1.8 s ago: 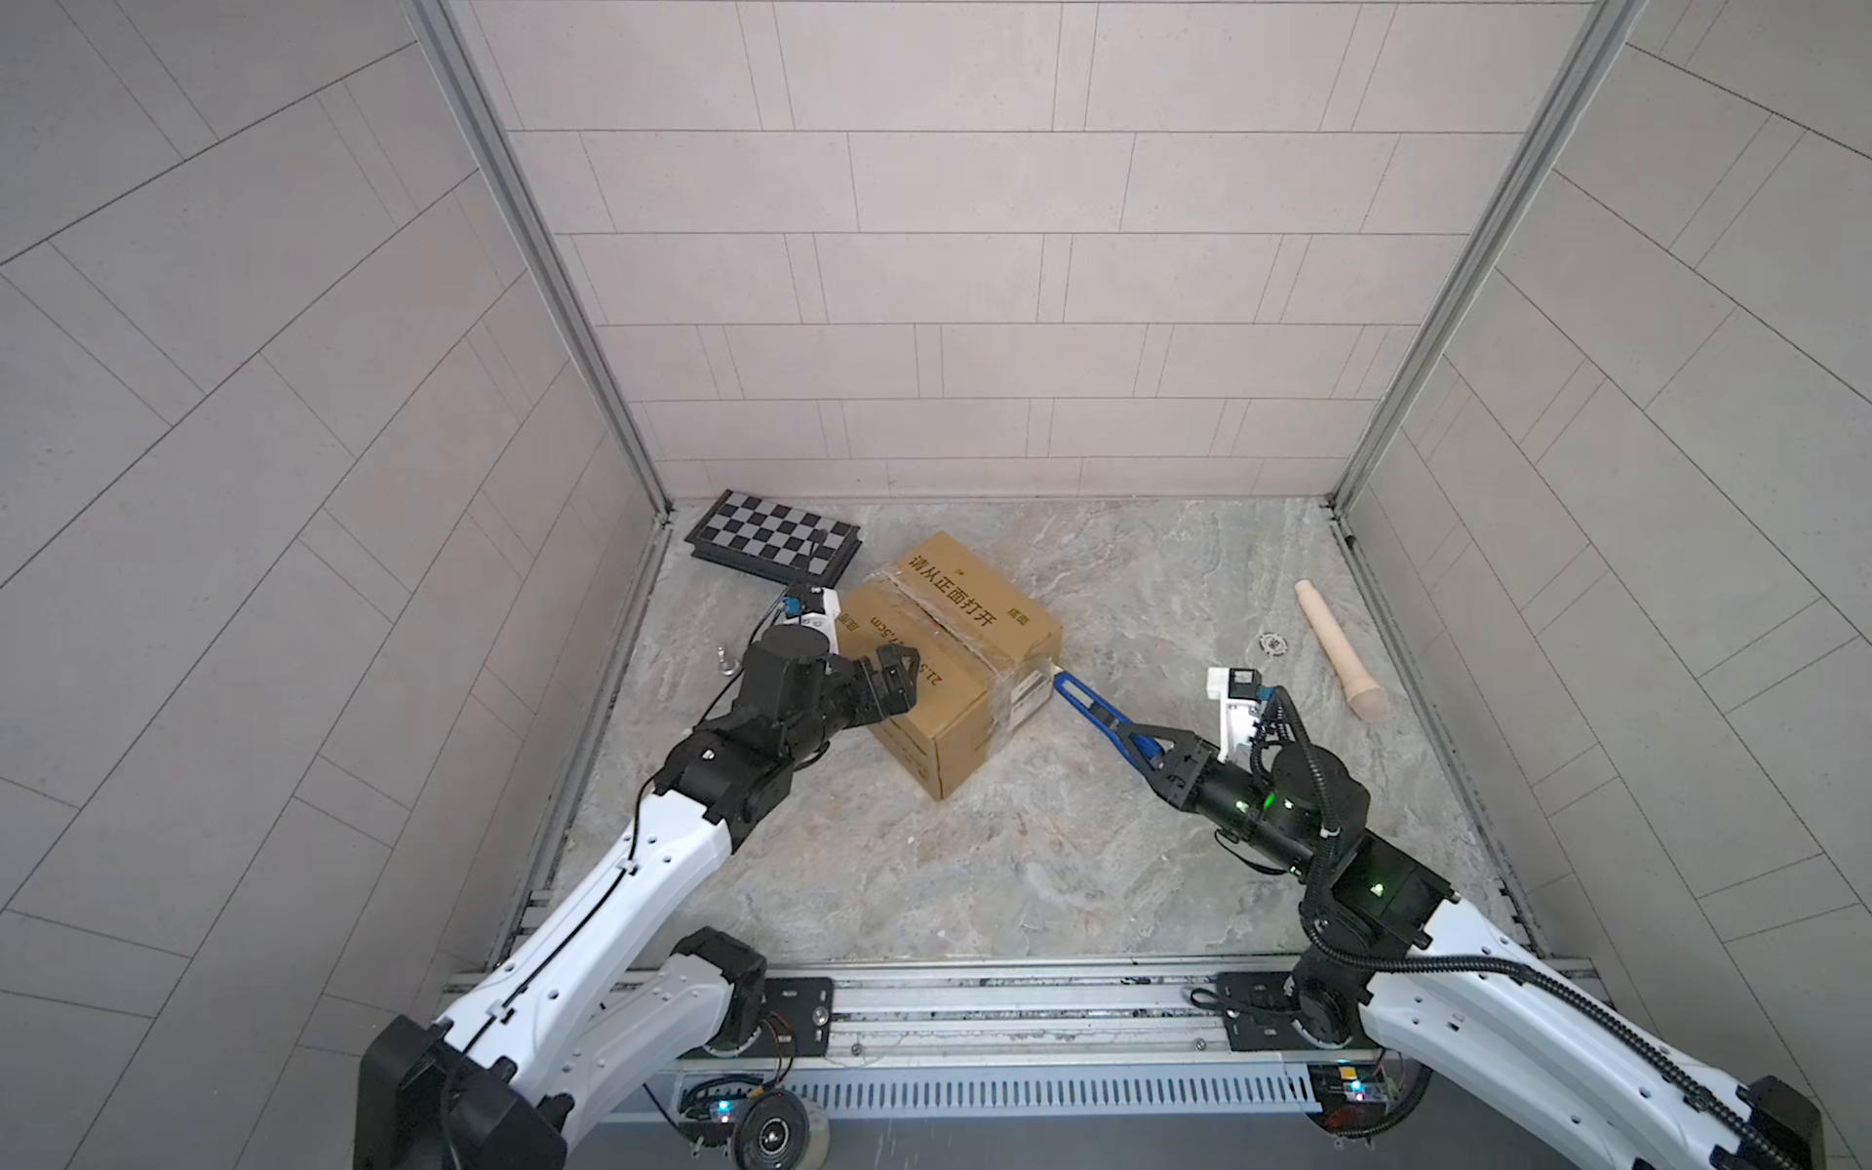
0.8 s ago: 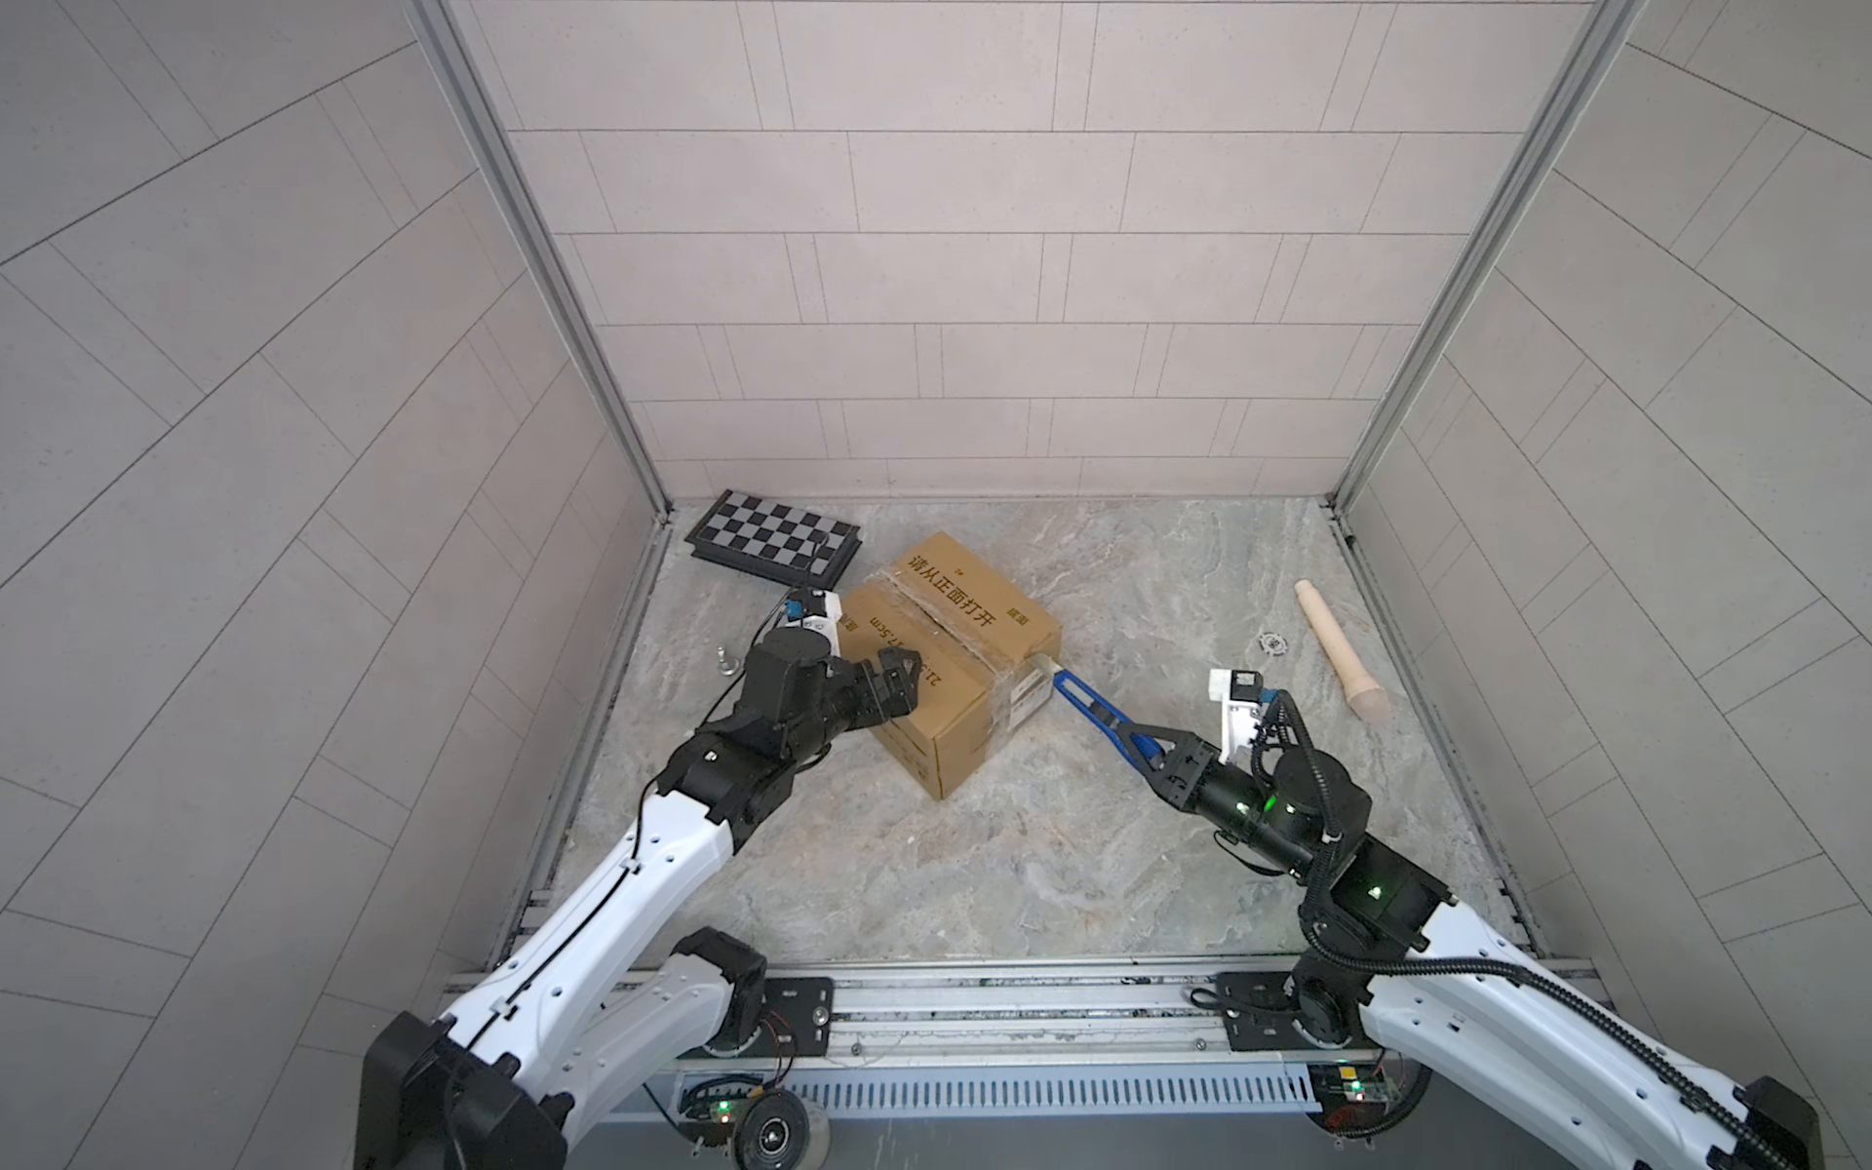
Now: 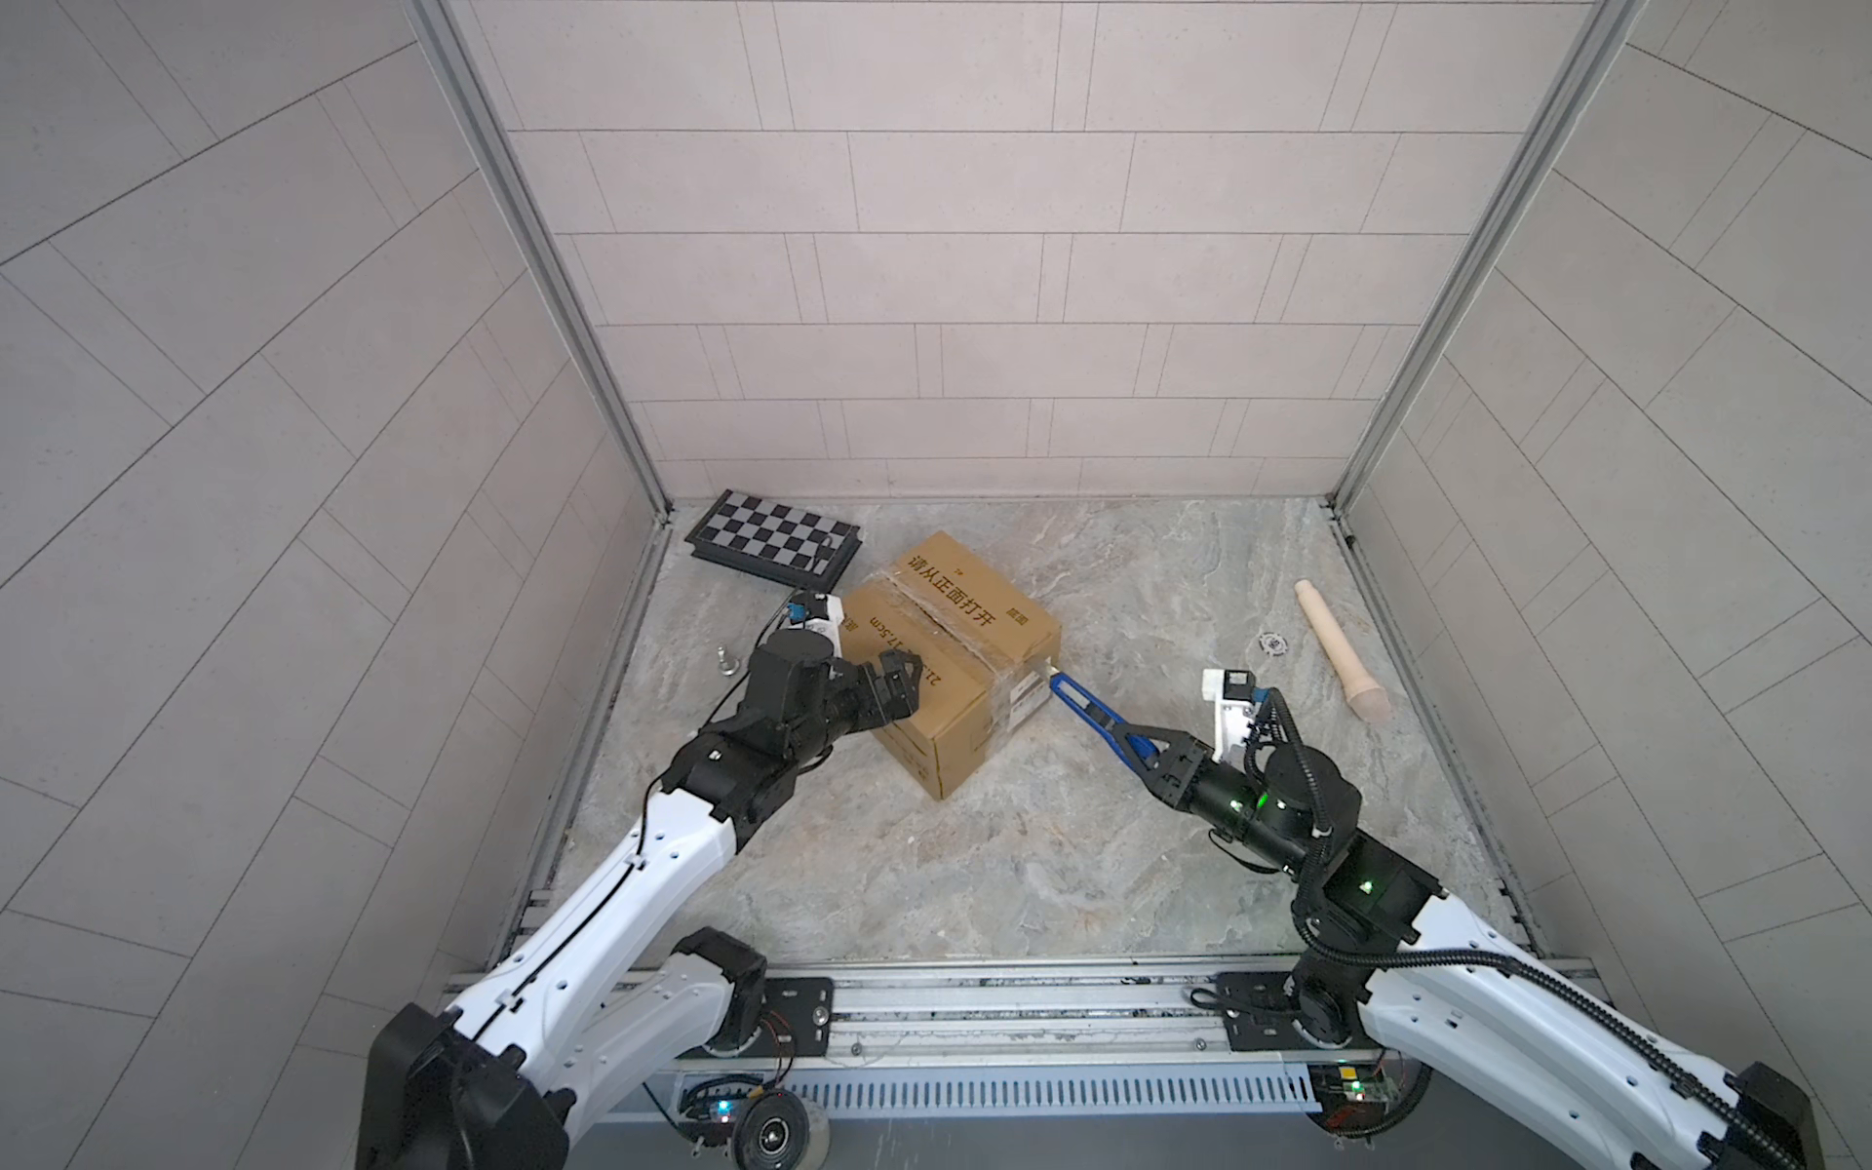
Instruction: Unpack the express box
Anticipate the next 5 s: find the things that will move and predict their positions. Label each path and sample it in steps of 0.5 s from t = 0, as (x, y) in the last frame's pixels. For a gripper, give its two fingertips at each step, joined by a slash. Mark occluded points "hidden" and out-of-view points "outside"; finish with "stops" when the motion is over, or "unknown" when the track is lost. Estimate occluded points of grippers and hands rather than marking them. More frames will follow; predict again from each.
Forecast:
taped cardboard box: (951, 661) (951, 661) (951, 661) (951, 661) (951, 661) (951, 661) (951, 661) (951, 661) (965, 671) (980, 681) (986, 684)
blue utility knife: (1103, 720) (1103, 720) (1100, 720) (1100, 720) (1100, 720) (1122, 707) (1145, 694) (1167, 682) (1152, 680) (1138, 679) (1174, 711)
left gripper: (918, 658)/(916, 702) (918, 658)/(916, 702) (921, 661)/(918, 705) (921, 661)/(918, 705) (924, 661)/(921, 705) (924, 662)/(921, 706) (924, 663)/(921, 707) (924, 664)/(921, 708) (941, 683)/(937, 729) (958, 703)/(953, 749) (967, 711)/(959, 758)
right gripper: (1126, 728)/(1120, 743) (1126, 728)/(1120, 743) (1126, 725)/(1120, 743) (1126, 725)/(1120, 743) (1126, 725)/(1120, 743) (1148, 714)/(1141, 732) (1169, 702)/(1161, 722) (1190, 690)/(1182, 711) (1177, 687)/(1171, 708) (1164, 683)/(1160, 706) (1199, 716)/(1194, 737)

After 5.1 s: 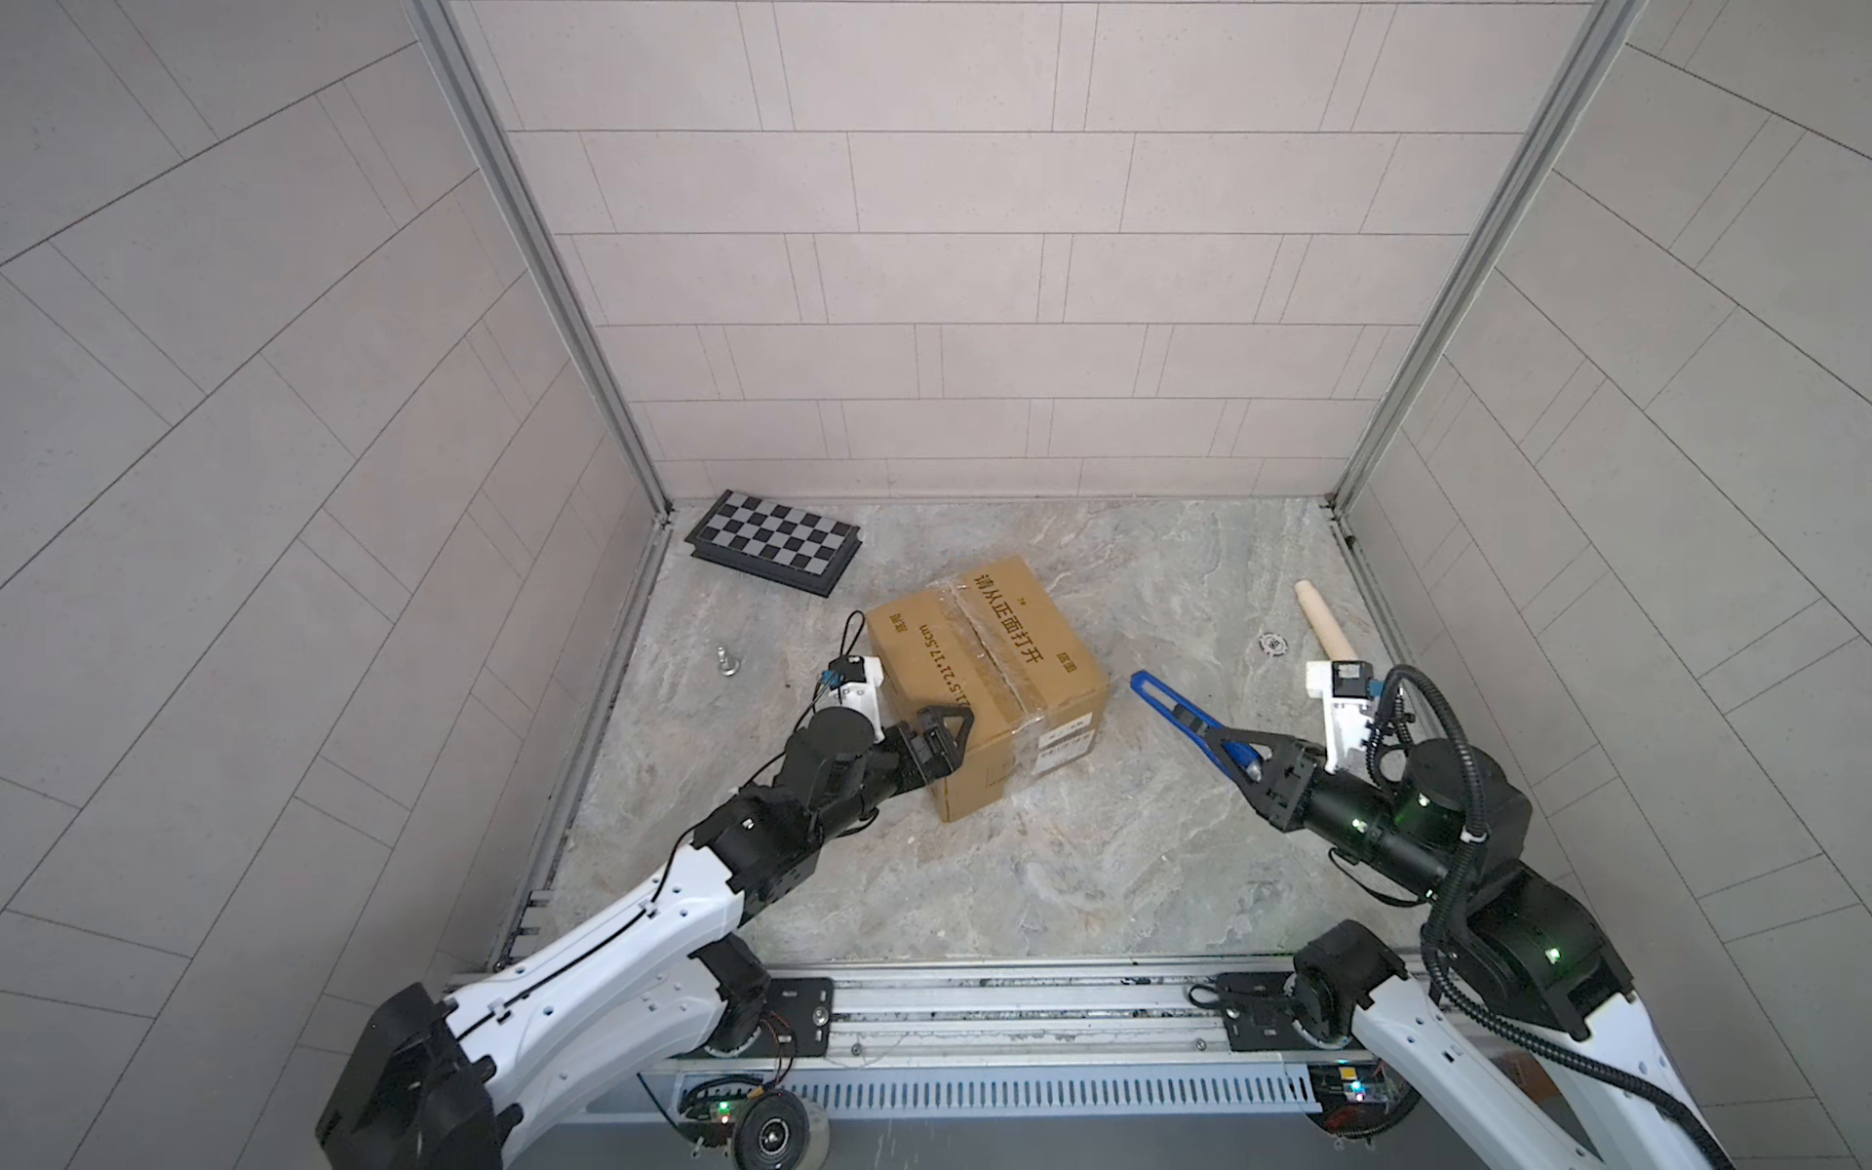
blue utility knife: (1193, 725) (1172, 762) (1158, 779) (1152, 775) (1146, 771) stops
right gripper: (1217, 731)/(1211, 752) (1198, 766)/(1194, 788) (1185, 782)/(1182, 805) (1180, 778)/(1175, 801) (1175, 774)/(1169, 797) stops

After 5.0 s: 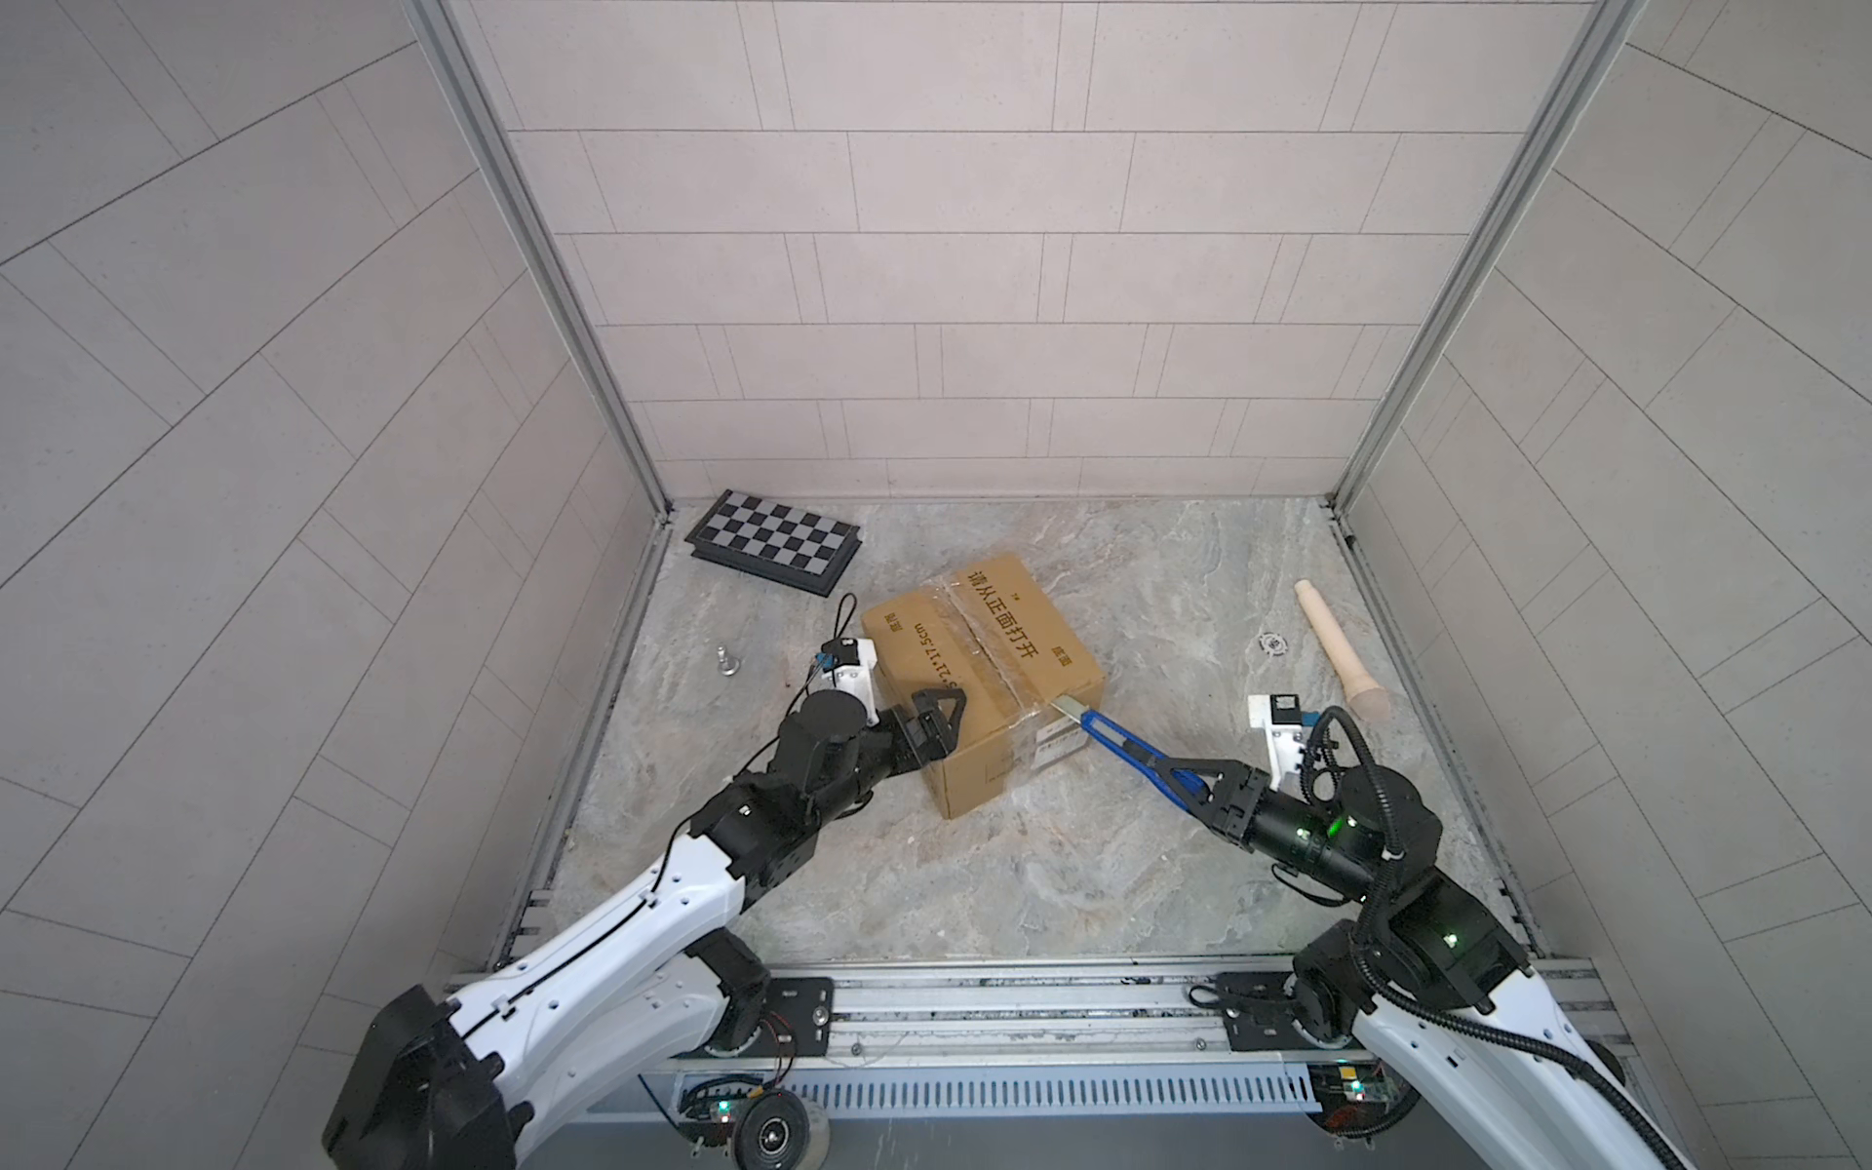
taped cardboard box: (983, 679) (983, 676) (980, 668) (980, 664) (983, 657) (985, 651) (983, 646) stops
blue utility knife: (1141, 758) (1129, 760) (1119, 751) (1115, 749) (1111, 742) (1107, 736) (1102, 734) (1098, 733) (1107, 745) (1096, 737) (1083, 733)
left gripper: (962, 690)/(954, 743) (962, 687)/(956, 740) (966, 687)/(957, 739) (968, 685)/(959, 737) (973, 684)/(965, 735) (979, 686)/(970, 735) (983, 690)/(974, 737) (979, 683)/(968, 733) (933, 618)/(926, 669) (927, 570)/(925, 612) (936, 587)/(931, 625)
right gripper: (1173, 760)/(1167, 784) (1158, 766)/(1152, 787) (1147, 756)/(1142, 777) (1141, 752)/(1135, 772) (1137, 747)/(1131, 767) (1132, 742)/(1127, 763) (1125, 739)/(1122, 760) (1122, 737)/(1119, 760) (1131, 750)/(1125, 771) (1119, 742)/(1114, 764) (1106, 733)/(1103, 759)

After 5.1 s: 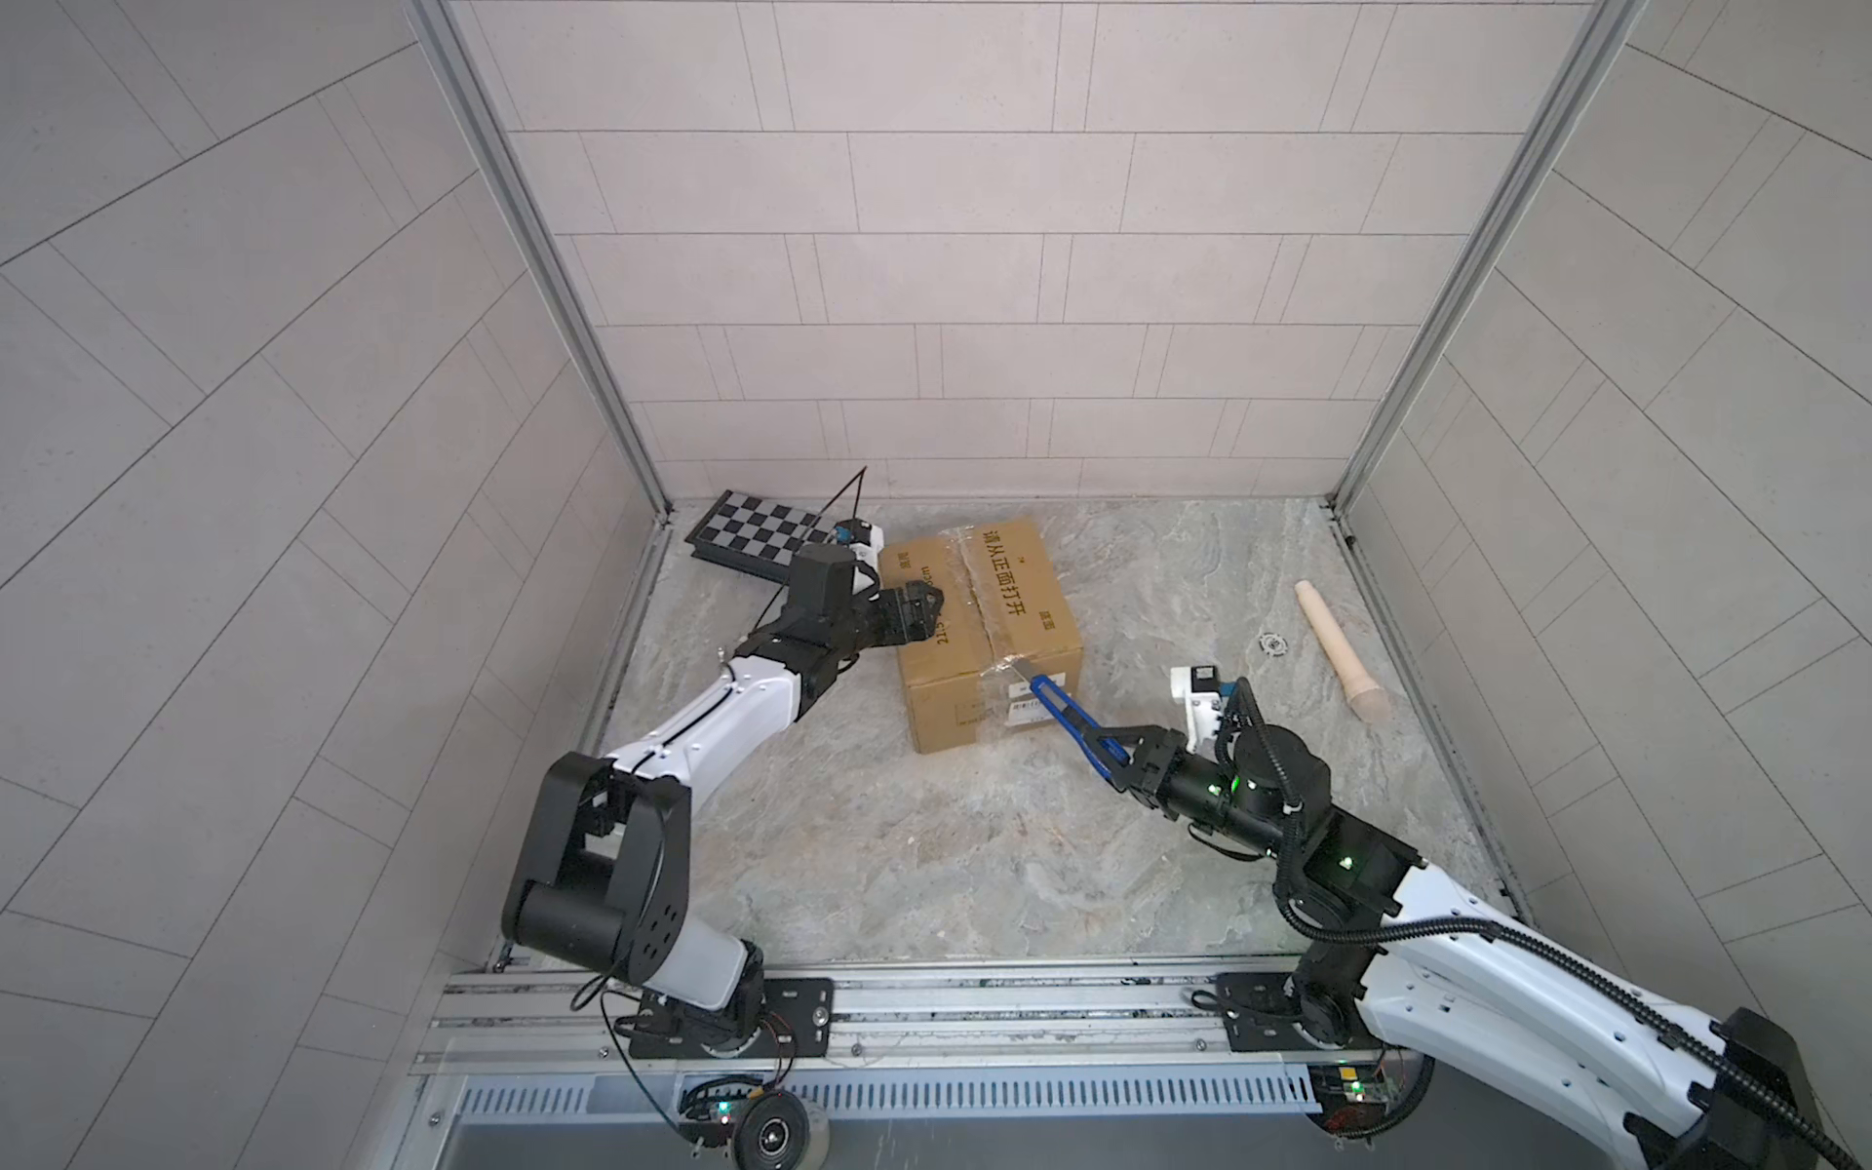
taped cardboard box: (983, 632) (994, 617) (994, 611) (1006, 611) (1012, 611) (1018, 614) (1027, 621) (1031, 621) (1033, 620) (1023, 624) (1009, 625)
left gripper: (939, 591)/(933, 629) (956, 611)/(948, 652) (965, 620)/(954, 661) (976, 620)/(965, 664) (981, 619)/(969, 663) (981, 612)/(969, 657) (978, 598)/(964, 646) (982, 558)/(964, 600) (988, 536)/(965, 572) (1000, 554)/(972, 590) (997, 558)/(971, 599)

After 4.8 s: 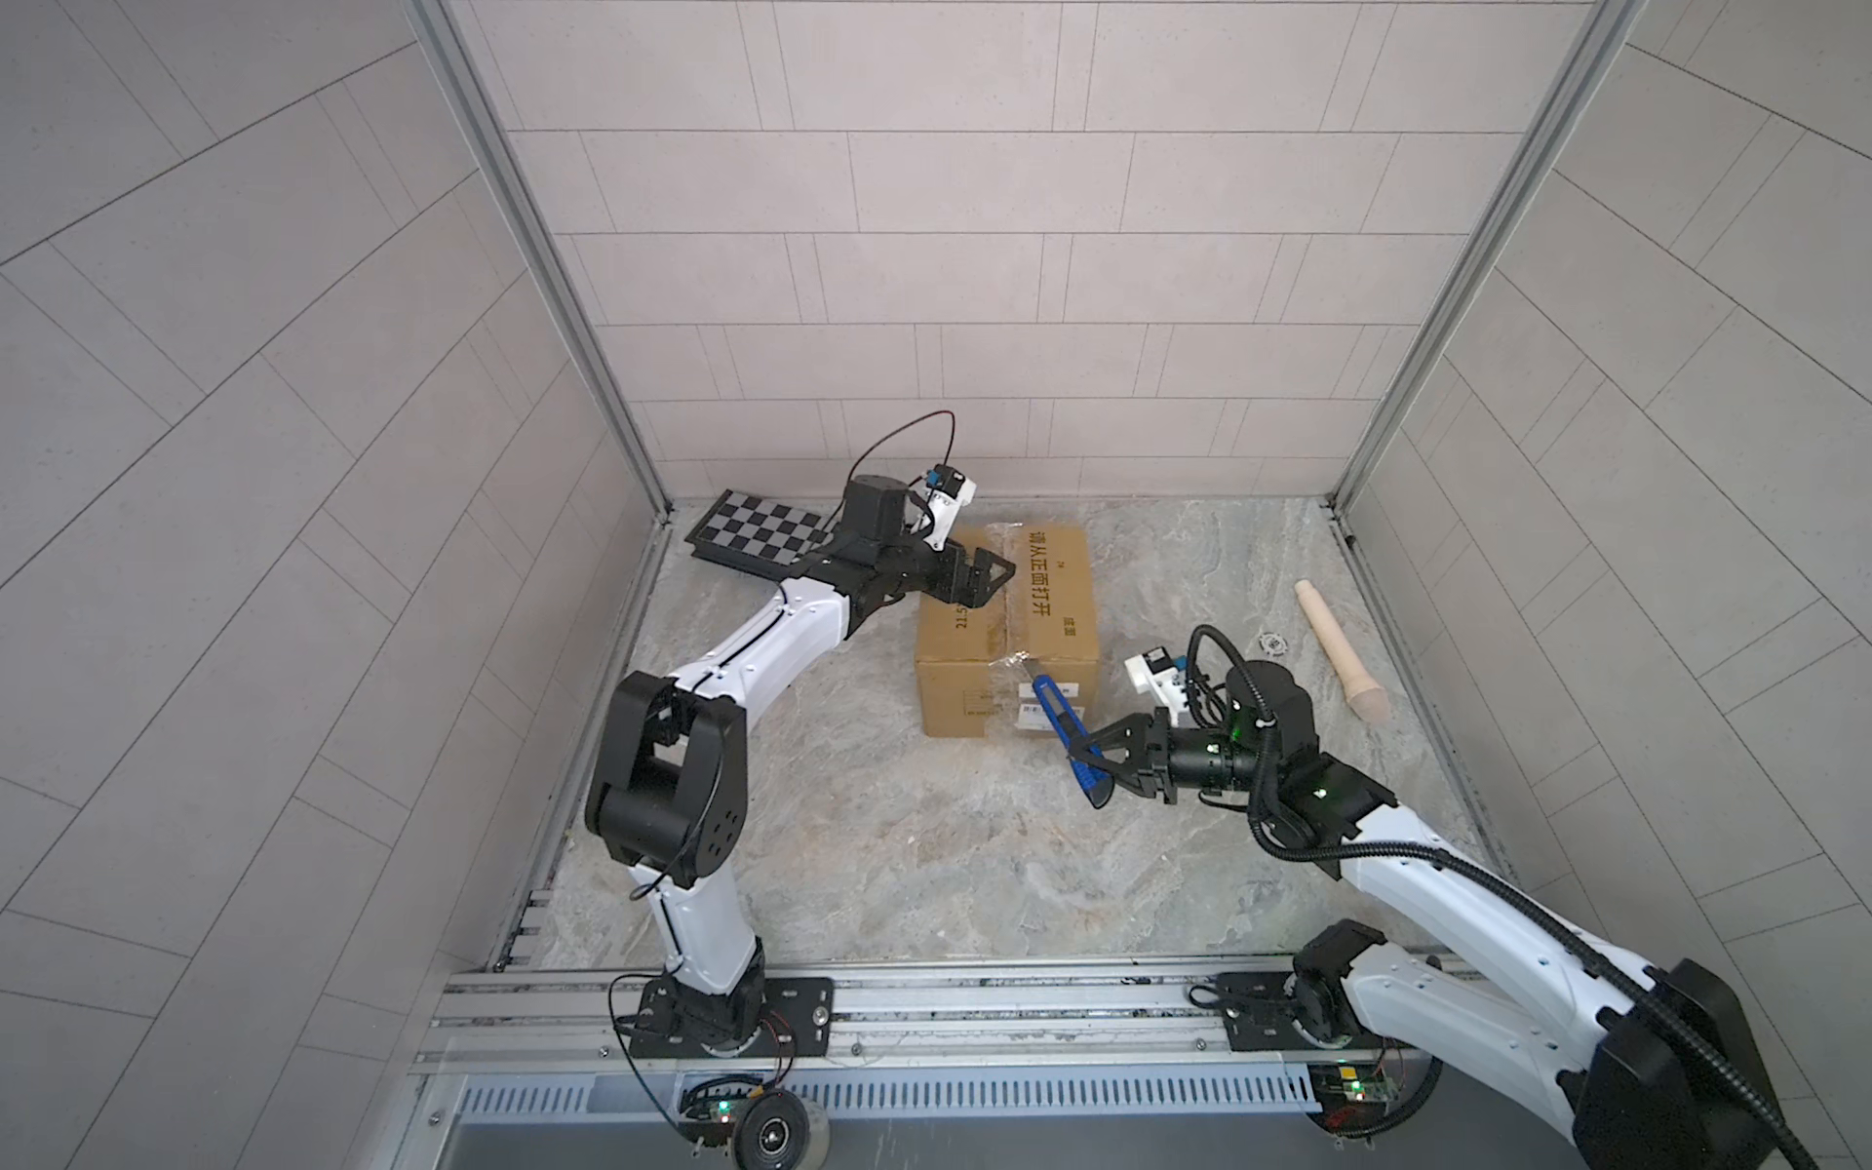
blue utility knife: (1071, 737) (1068, 725) (1057, 725) (1050, 720) (1053, 717) (1034, 720) (1028, 723) stops
left gripper: (1012, 565)/(983, 603) (974, 547)/(954, 594) (974, 596)/(959, 640) (982, 613)/(970, 660) (989, 623)/(974, 670) (992, 626)/(977, 676) (993, 629)/(978, 679) (994, 632)/(980, 682) stops
right gripper: (1085, 740)/(1079, 763) (1082, 731)/(1076, 755) (1071, 731)/(1065, 755) (1062, 723)/(1057, 749) (1062, 720)/(1056, 743) (1037, 729)/(1031, 749) (1027, 730)/(1022, 750) stops

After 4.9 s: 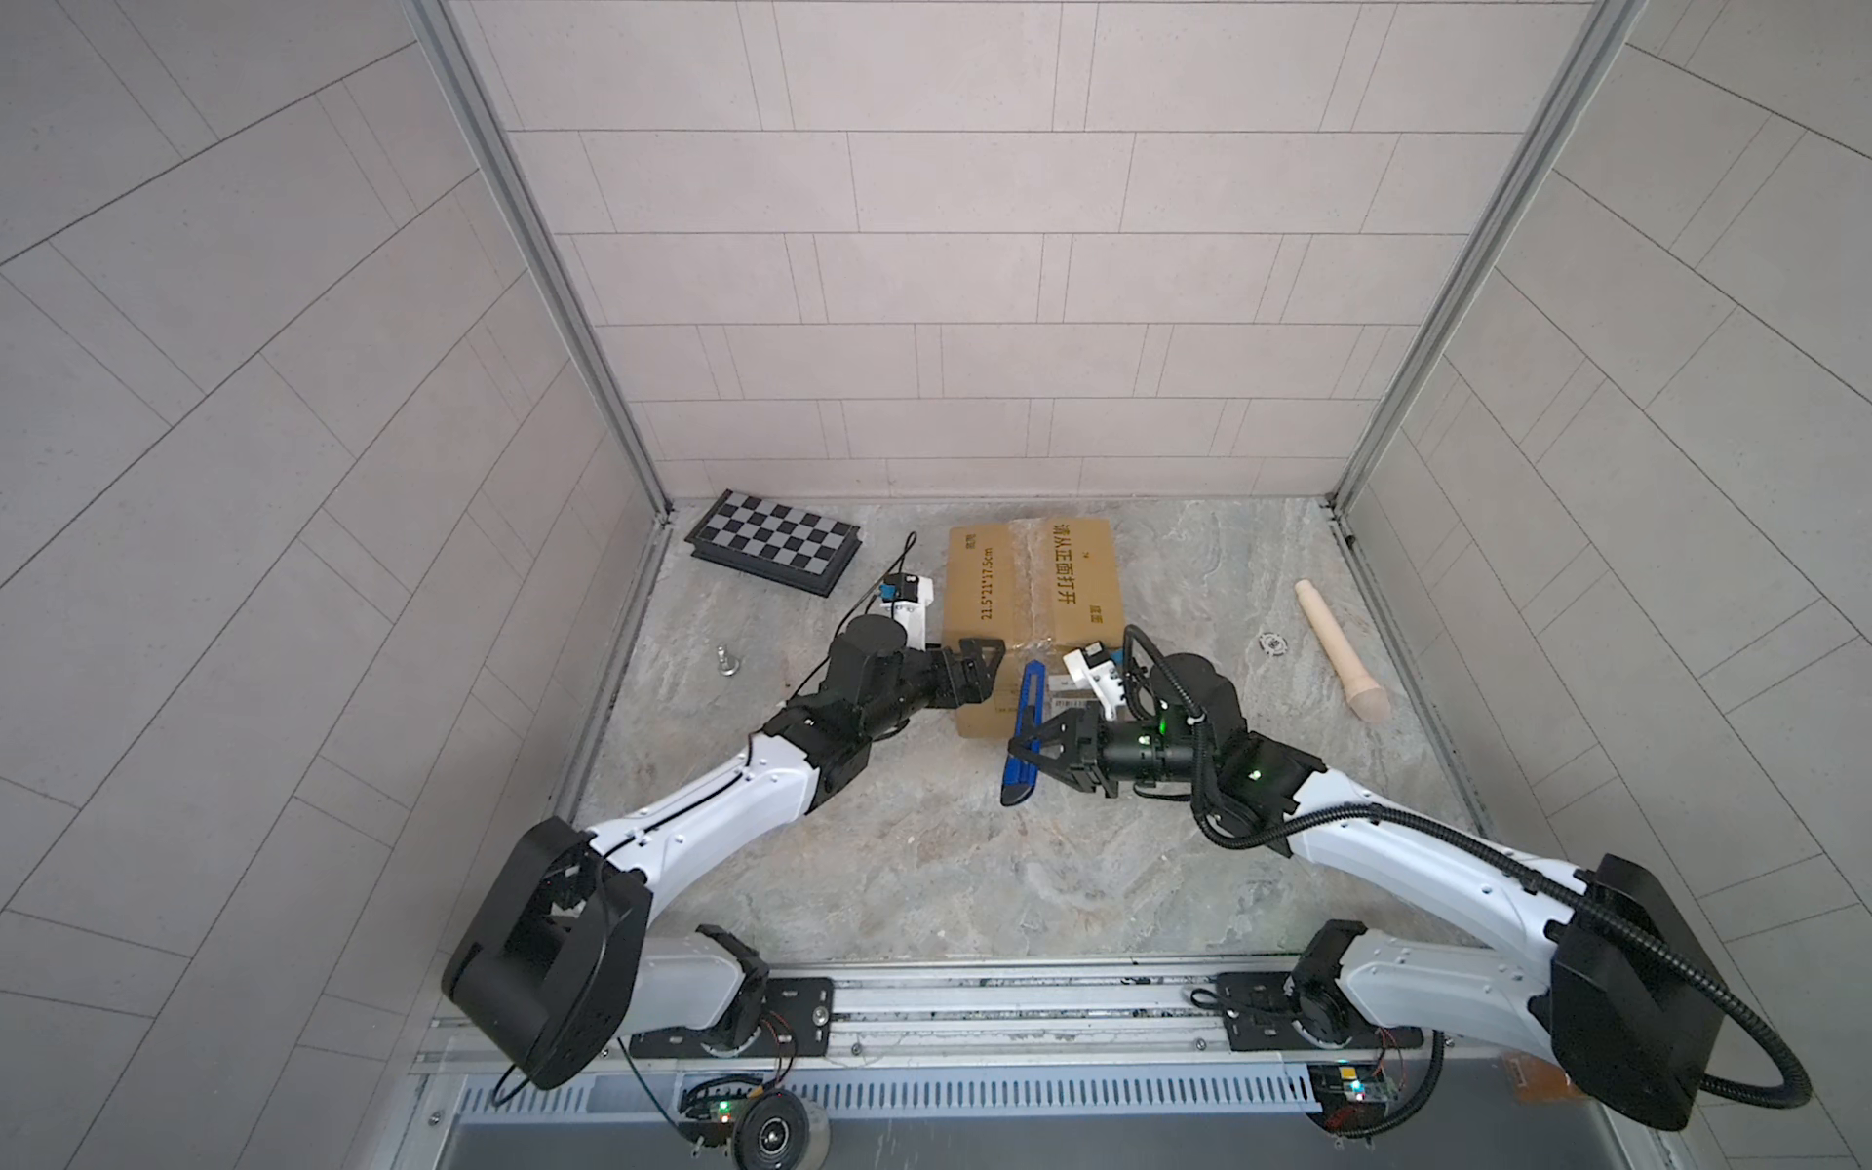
blue utility knife: (1027, 731) (1018, 743) (1021, 758) (1023, 758) (1024, 749) (1013, 749) (1017, 749) (1016, 747) (1024, 749) (1035, 762) (1075, 768)
left gripper: (1003, 643)/(989, 693) (991, 637)/(976, 690) (966, 611)/(951, 664) (992, 631)/(977, 684) (1003, 642)/(988, 695) stops
right gripper: (1024, 737)/(1018, 758) (1016, 749)/(1010, 770) (1021, 763)/(1015, 787) (1021, 763)/(1015, 787) (1021, 757)/(1015, 778) (1010, 757)/(1004, 778) (1015, 758)/(1009, 778) (1011, 758)/(1005, 778) (1021, 758)/(1015, 779) (1032, 771)/(1024, 795) (1075, 782)/(1069, 806)

